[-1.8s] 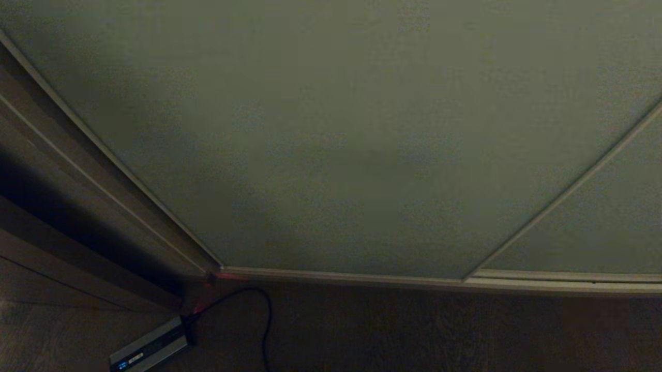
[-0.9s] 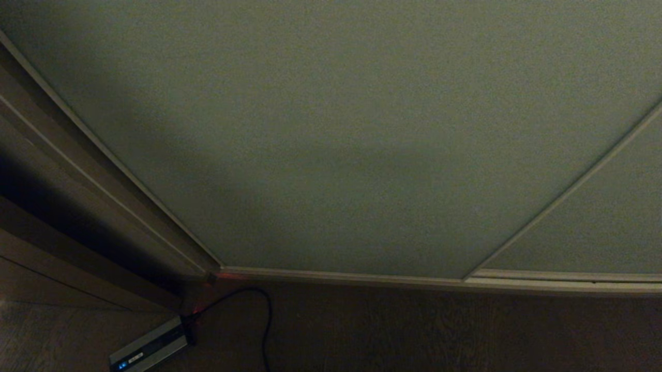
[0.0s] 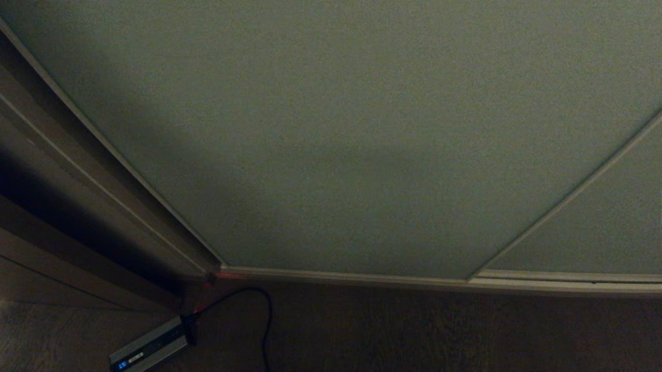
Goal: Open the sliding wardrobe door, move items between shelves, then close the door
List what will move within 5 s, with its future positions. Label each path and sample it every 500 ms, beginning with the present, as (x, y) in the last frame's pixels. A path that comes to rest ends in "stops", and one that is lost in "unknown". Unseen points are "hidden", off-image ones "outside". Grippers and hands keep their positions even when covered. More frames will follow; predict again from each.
pale green sliding wardrobe door: (345, 119) (365, 122) (385, 126) (402, 129) (416, 131) (423, 132) (432, 133) (442, 135) (461, 137) (492, 141) (524, 147)

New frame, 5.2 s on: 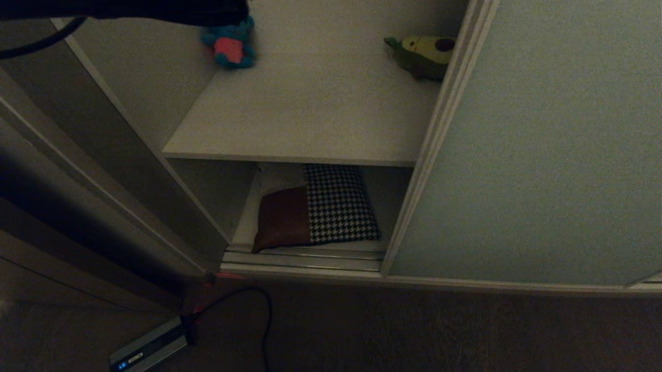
pale green sliding wardrobe door: (537, 149) (565, 162) (581, 181) (589, 200) (594, 213) (596, 216) (597, 217) (597, 218) (598, 220) (601, 229) (605, 229)
brown and houndstooth cushion: (313, 202) (313, 202) (313, 202) (313, 202) (313, 202) (313, 202) (313, 202) (313, 200) (312, 195) (311, 178) (309, 161)
robot's left gripper: outside (37, 129) outside outside outside stops

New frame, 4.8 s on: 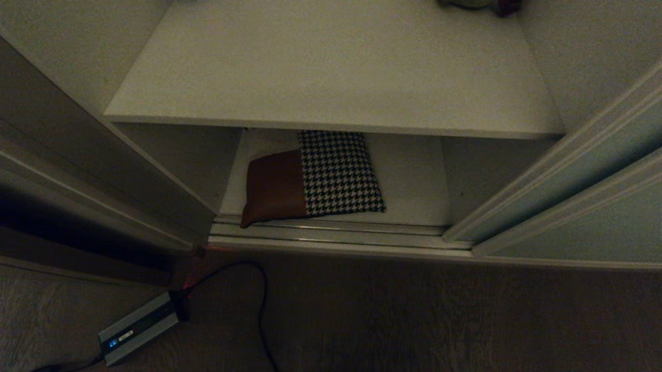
pale green sliding wardrobe door: (604, 231) (606, 226) (608, 219) (610, 212) (612, 207) (614, 202) stops
brown and houndstooth cushion: (309, 168) (307, 150) (304, 130) (298, 107) (291, 81) (284, 58) stops
robot's left gripper: outside outside outside outside outside outside outside outside outside (116, 267) (174, 206)

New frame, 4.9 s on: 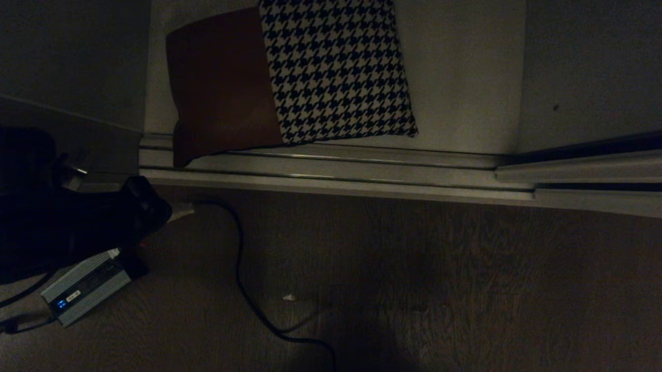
brown and houndstooth cushion: (283, 57) (283, 57) (283, 57) (283, 57) (283, 57) (283, 57) (284, 56) (289, 54) (301, 59) (313, 64) (322, 71)
robot's left gripper: (171, 212) (173, 171) (171, 152) (152, 132) (169, 139) (182, 128) (189, 126) (203, 128) (222, 121) (238, 144) (251, 159)

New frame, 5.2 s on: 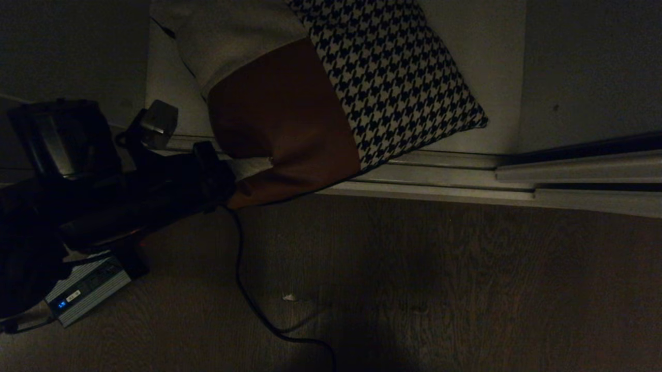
brown and houndstooth cushion: (323, 75) (324, 86) (323, 89) stops
robot's left gripper: (253, 169) (261, 180) (265, 184) (268, 186) (271, 188) (276, 186) (279, 188) (282, 188) (287, 190) stops
robot's right gripper: outside outside outside outside outside outside outside outside (637, 342) (639, 347) outside

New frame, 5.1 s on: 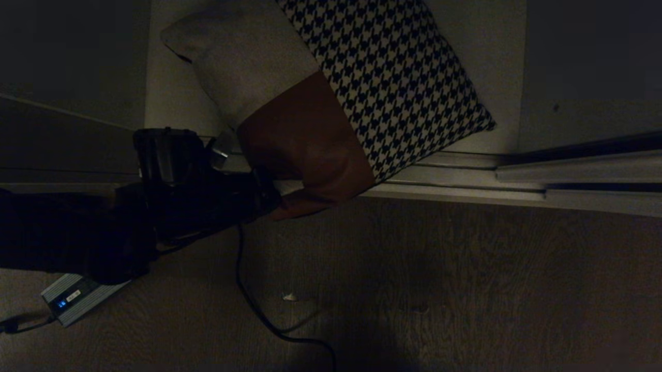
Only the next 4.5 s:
brown and houndstooth cushion: (326, 91) (326, 91) (327, 90) (328, 89) (329, 85) (331, 80) (334, 77) (313, 93) (264, 118) (201, 144)
robot's left gripper: (288, 189) (284, 187) (285, 181) (284, 184) (279, 179) (271, 171) (268, 169) (230, 174) (118, 179) outside

